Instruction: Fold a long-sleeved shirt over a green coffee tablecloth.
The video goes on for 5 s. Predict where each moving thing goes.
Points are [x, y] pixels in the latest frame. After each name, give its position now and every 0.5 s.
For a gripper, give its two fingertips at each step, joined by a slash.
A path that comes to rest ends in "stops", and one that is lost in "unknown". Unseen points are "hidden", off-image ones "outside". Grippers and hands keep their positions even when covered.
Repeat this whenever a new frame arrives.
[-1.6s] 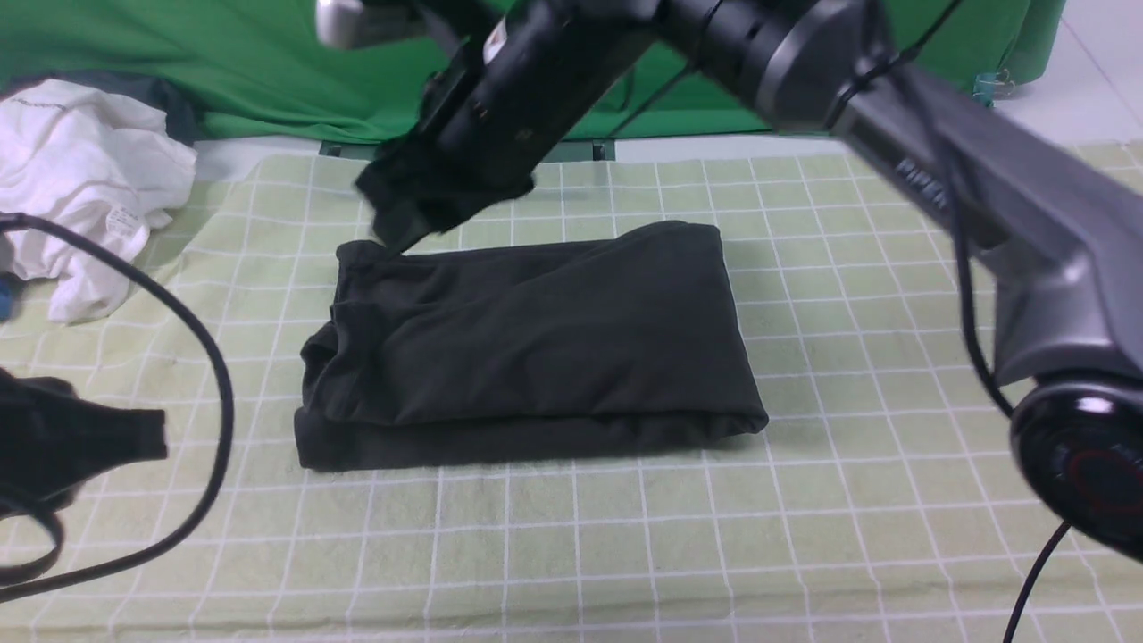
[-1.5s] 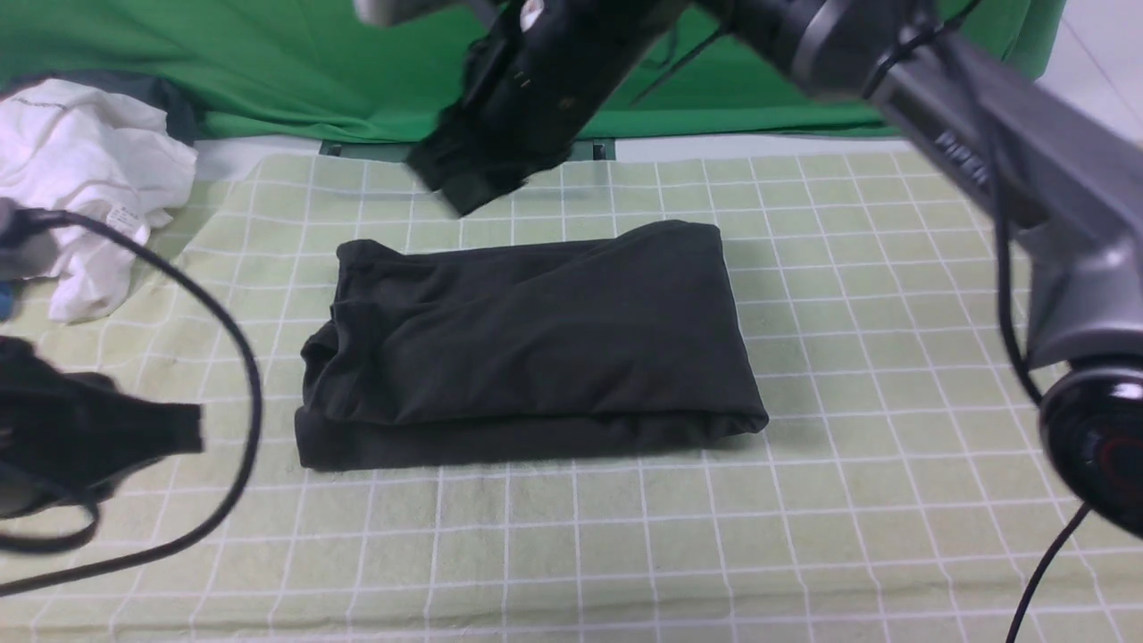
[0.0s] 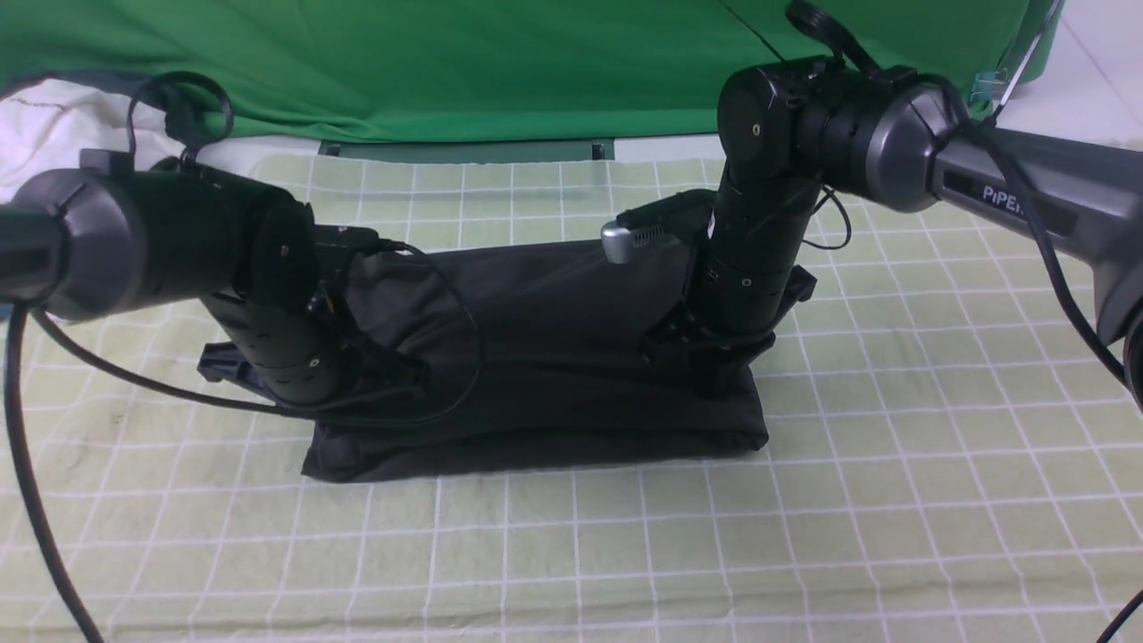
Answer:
robot's left gripper: [348, 425]/[349, 426] [254, 302]/[256, 302] [61, 407]/[63, 407] [89, 488]/[91, 489] [80, 450]/[82, 450] [78, 450]/[81, 450] [16, 498]/[19, 499] [49, 540]/[52, 540] stops
robot's right gripper: [705, 398]/[706, 398] [775, 152]/[776, 152] [1101, 11]/[1103, 9] outside outside outside outside outside outside outside outside

